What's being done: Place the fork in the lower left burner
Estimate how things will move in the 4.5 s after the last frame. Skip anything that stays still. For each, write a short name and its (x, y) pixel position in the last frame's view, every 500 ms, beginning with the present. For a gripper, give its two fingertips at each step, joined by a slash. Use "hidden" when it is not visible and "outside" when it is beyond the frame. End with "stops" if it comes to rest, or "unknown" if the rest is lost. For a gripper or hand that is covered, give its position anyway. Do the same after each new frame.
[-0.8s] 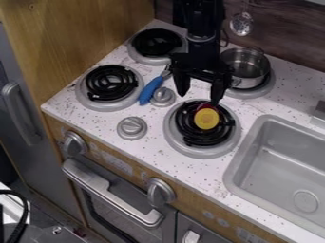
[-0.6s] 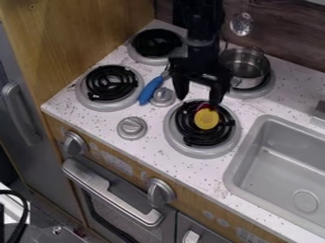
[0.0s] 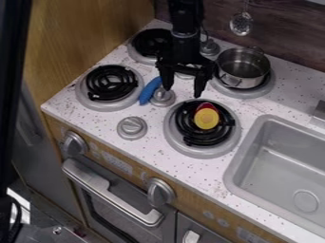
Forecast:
blue-handled fork: (155, 85) (155, 85) (155, 85) (155, 85) (153, 86) (150, 76) (135, 65) (120, 68) (116, 73) (112, 79)
black robot gripper: (167, 90)/(197, 97) (159, 83)/(188, 89) (153, 81)/(179, 86) (149, 83)/(174, 89) (149, 84)/(166, 88) (148, 72)/(160, 76) (134, 61)/(147, 64) (118, 64)/(133, 67) (113, 68)/(132, 72) (109, 73)/(132, 78)

